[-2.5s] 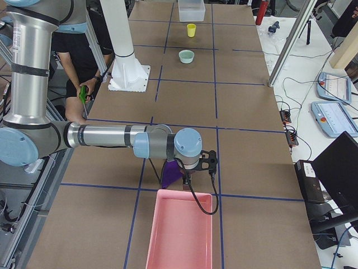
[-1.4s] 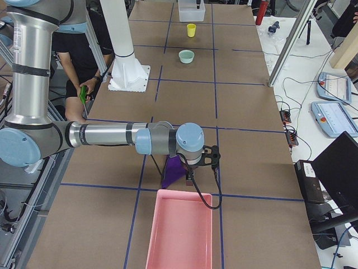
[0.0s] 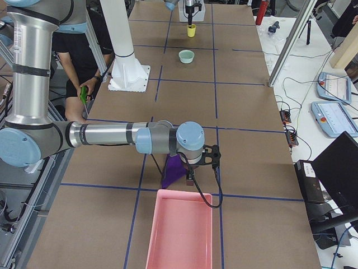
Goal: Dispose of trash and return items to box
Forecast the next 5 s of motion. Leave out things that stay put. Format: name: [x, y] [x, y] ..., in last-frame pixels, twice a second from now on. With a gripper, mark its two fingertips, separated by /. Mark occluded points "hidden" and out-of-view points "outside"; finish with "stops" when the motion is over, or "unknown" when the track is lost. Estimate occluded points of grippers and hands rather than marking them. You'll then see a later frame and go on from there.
purple cloth: [177, 166] [177, 166] [177, 166] [177, 166] [177, 166] [177, 166] [178, 166] [180, 166] [184, 166] [188, 166] [189, 170]
yellow cup: [191, 30] [191, 30] [197, 21] [204, 11] [208, 2] hidden hidden hidden hidden hidden [194, 4]
robot's left gripper: [189, 27]/[189, 31] [190, 30]/[190, 30] [191, 26]/[191, 26] [202, 11]/[202, 11] [206, 1]/[206, 1] outside outside outside outside outside [192, 6]/[192, 6]
robot's right gripper: [191, 160]/[191, 180] [193, 155]/[194, 175] [193, 153]/[193, 172] [193, 150]/[192, 167] [189, 151]/[188, 167] [184, 151]/[185, 166] [184, 154]/[184, 165] [187, 158]/[187, 159] [191, 146]/[191, 147] [194, 153]/[194, 154] [191, 166]/[191, 167]

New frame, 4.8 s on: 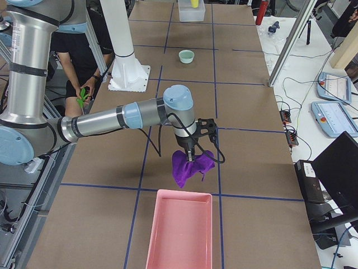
purple cloth: [190, 166] [188, 176] [182, 191] [176, 207] [177, 225] [180, 237] stops
yellow cup: [195, 2] [193, 8] [192, 10] [192, 12] [192, 12] [192, 12] [192, 12] [192, 12] [192, 12] hidden [192, 12]
robot's left gripper: [194, 1]/[194, 1] [191, 10]/[191, 10] [192, 10]/[191, 11] [199, 1]/[195, 6] outside outside outside [207, 6]/[207, 10] [200, 19]/[200, 22] [195, 34]/[195, 38] [188, 47]/[188, 52]
robot's right gripper: [193, 159]/[193, 160] [188, 174]/[189, 175] [186, 182]/[186, 183] [179, 202]/[179, 203] [177, 221]/[178, 222] [179, 211]/[181, 227] [186, 183]/[188, 205] [194, 160]/[193, 180] [202, 151]/[202, 171] [211, 159]/[212, 178] [208, 164]/[209, 183]

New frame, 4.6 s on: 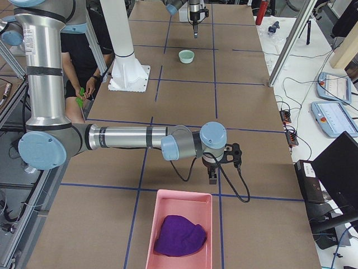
pale green bowl: [186, 57] [186, 57] [186, 57] [190, 51] [196, 41] [202, 31] [207, 17] hidden hidden hidden [193, 1]
robot's left gripper: [193, 38]/[194, 42] [186, 50]/[186, 55] [184, 53]/[185, 57] [185, 55]/[185, 55] [190, 45]/[190, 45] [200, 30]/[200, 30] [208, 14]/[208, 14] outside outside outside outside
robot's right gripper: [210, 161]/[212, 180] [208, 164]/[209, 183] [208, 164]/[209, 183] [208, 164]/[209, 184] [208, 168]/[209, 187] [203, 171]/[203, 191] [198, 172]/[197, 192] [198, 171]/[198, 191] stops

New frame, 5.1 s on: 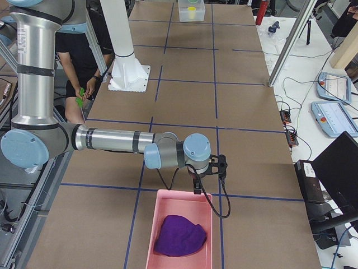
robot's right gripper: [198, 169]/[198, 189] [198, 169]/[197, 189] [196, 171]/[195, 191] [195, 172]/[193, 192] [194, 173]/[193, 193] [194, 173]/[192, 193] [194, 173]/[192, 193] [194, 171]/[193, 191] [195, 167]/[193, 186] [196, 168]/[195, 188] [197, 169]/[195, 188]

